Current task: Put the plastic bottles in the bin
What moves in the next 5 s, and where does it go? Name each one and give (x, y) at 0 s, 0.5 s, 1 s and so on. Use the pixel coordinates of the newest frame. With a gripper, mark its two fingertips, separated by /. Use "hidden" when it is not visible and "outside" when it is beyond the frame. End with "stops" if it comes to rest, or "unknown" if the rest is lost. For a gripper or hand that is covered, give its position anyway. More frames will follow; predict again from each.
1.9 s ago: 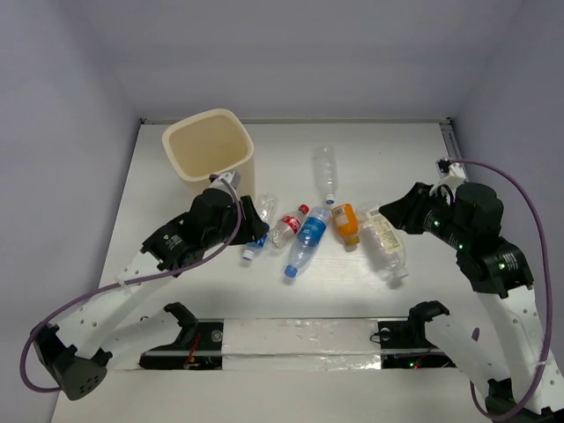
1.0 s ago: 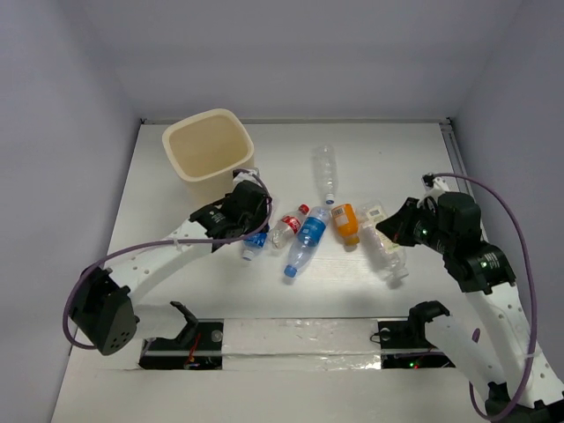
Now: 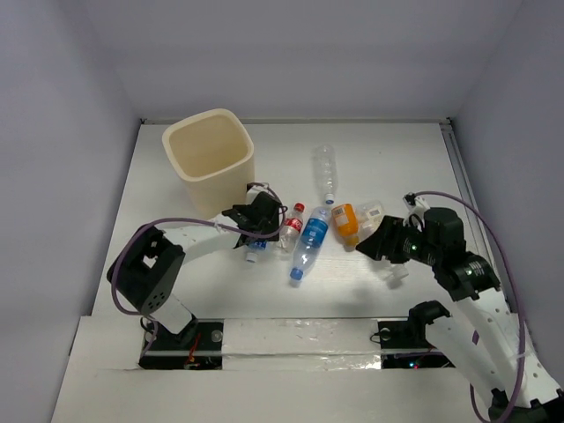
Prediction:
blue-label bottle with white cap: (260, 228) (264, 219) (255, 170) (205, 105) (209, 142) (211, 169) hidden hidden (203, 169) stops
blue-label bottle with blue cap: (310, 241) (311, 242) (311, 242) (315, 242) (319, 217) (305, 171) (244, 102) (220, 138) hidden hidden hidden
robot's left gripper: (247, 233)/(271, 233) (252, 228)/(271, 227) (255, 193)/(275, 192) (201, 121)/(223, 114) (182, 120)/(203, 113) (185, 131)/(216, 121) (200, 188)/(210, 185) (225, 229)/(235, 226) (256, 236)/(264, 234) (273, 227)/(296, 227) (280, 217)/(305, 219)
robot's right gripper: (355, 247)/(370, 248) (324, 251)/(345, 255) (310, 229)/(334, 240) (305, 233)/(328, 243) (310, 229)/(326, 236) (300, 165)/(315, 172) (232, 87)/(248, 97) (210, 106)/(232, 117) (214, 116)/(231, 119) (334, 162)/(334, 162) (341, 207)/(360, 210)

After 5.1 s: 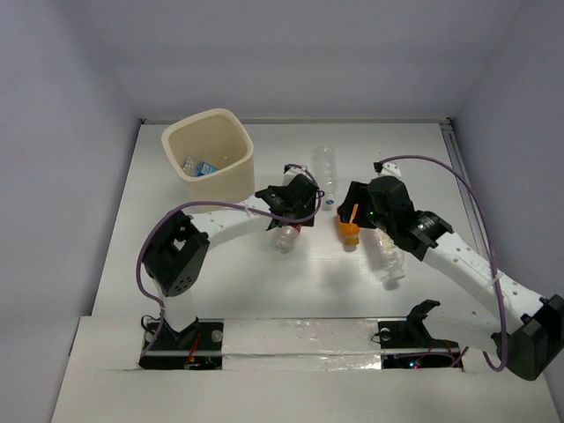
red-label cola bottle: (290, 228) (288, 228) (285, 214) (223, 126) (230, 145) (233, 160) stops
small orange bottle: (348, 224) (348, 224) (348, 224) (346, 214) (320, 164) (243, 122) (219, 138) (206, 160) (201, 169) stops
robot's left gripper: (281, 216)/(306, 219) (279, 223)/(299, 225) (275, 210)/(295, 210) (210, 116)/(232, 109) (189, 130)/(222, 118) (167, 126)/(200, 114) (180, 126)/(212, 117) (292, 125)/(295, 125) (323, 154)/(346, 154) (314, 170)/(341, 166) (321, 179)/(338, 177)
robot's right gripper: (340, 208)/(361, 211) (337, 210)/(363, 212) (335, 219)/(360, 219) (338, 210)/(357, 211) (314, 158)/(334, 158) (233, 115)/(251, 120) (203, 124)/(228, 133) (360, 132)/(360, 132) (400, 199)/(400, 199) (390, 212)/(403, 217) (377, 215)/(405, 221)

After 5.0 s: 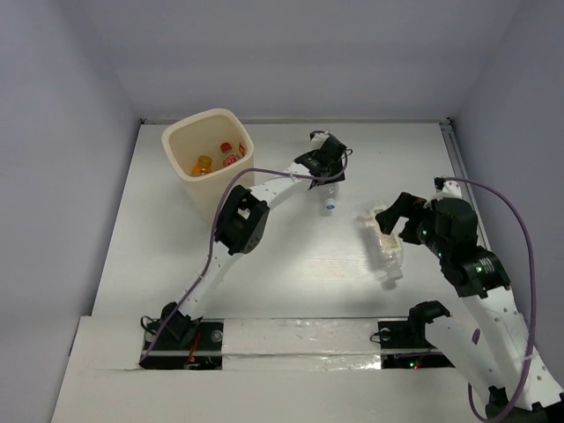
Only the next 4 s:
clear unlabelled bottle: (329, 178) (319, 122) (206, 98) (208, 124) (215, 147) (214, 153) (210, 157) (211, 159) hidden
large clear bottle with pale yellow label: (383, 241) (383, 241) (383, 241) (381, 241) (372, 230) (319, 171) (218, 83) (212, 141) (210, 152)
robot's left gripper: (321, 179)/(338, 177) (315, 120)/(337, 119) (200, 96)/(222, 89) (193, 108)/(215, 103) (187, 119)/(221, 112) (178, 113)/(210, 102) (165, 99)/(186, 89) (164, 100)/(188, 90) (163, 98)/(195, 86)
robot's right gripper: (377, 215)/(405, 221) (377, 209)/(406, 217) (368, 223)/(397, 228) (362, 228)/(387, 232) (358, 226)/(379, 230) (318, 149)/(334, 155) (218, 68)/(230, 79) (201, 107)/(225, 116) (246, 95)/(246, 96)

